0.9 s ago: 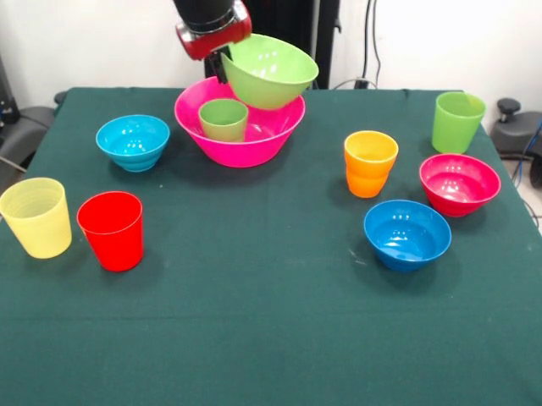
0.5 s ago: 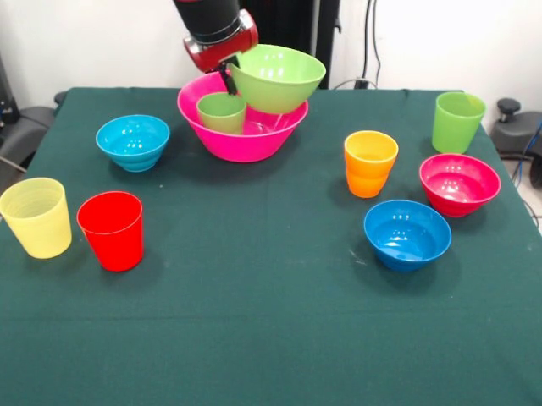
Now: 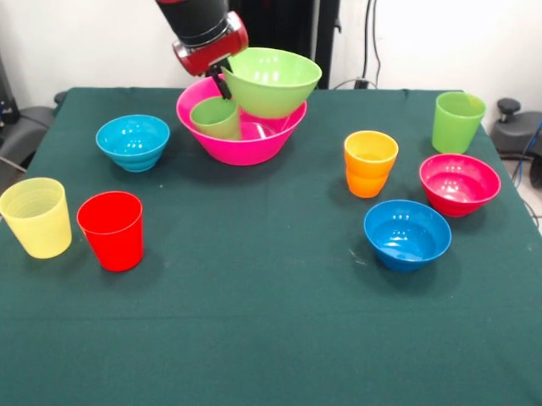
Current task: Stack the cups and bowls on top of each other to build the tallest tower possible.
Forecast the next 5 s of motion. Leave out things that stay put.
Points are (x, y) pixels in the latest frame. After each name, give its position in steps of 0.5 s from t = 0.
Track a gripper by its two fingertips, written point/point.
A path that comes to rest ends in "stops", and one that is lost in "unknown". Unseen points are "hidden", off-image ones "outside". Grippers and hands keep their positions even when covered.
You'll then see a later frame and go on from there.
light green bowl: (272, 82) (275, 81) (276, 84) (276, 84) (271, 54) (263, 43) (246, 50) (237, 63) (241, 72) (252, 79) (243, 79)
small green cup: (218, 123) (219, 123) (218, 123) (218, 123) (227, 124) stops
robot gripper: (228, 98)/(240, 90) (230, 97)/(242, 89) (231, 101)/(243, 91) (231, 101)/(243, 91) (222, 71)/(234, 59) (213, 59)/(225, 47) (196, 66)/(208, 53) (188, 78)/(200, 66) (196, 89)/(207, 78) (210, 100)/(221, 89) (201, 100)/(212, 89)

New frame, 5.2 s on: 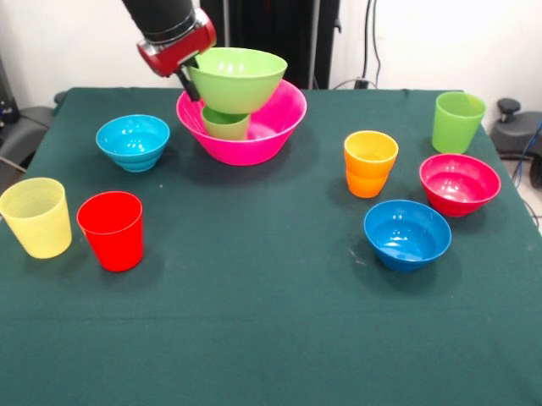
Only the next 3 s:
light green bowl: (237, 79) (224, 80) stops
robot gripper: (196, 100)/(207, 89) (183, 101)/(194, 89) (180, 101)/(191, 89) (183, 102)/(194, 90) (186, 103)/(197, 91) (185, 108)/(204, 92) (182, 113)/(212, 92)

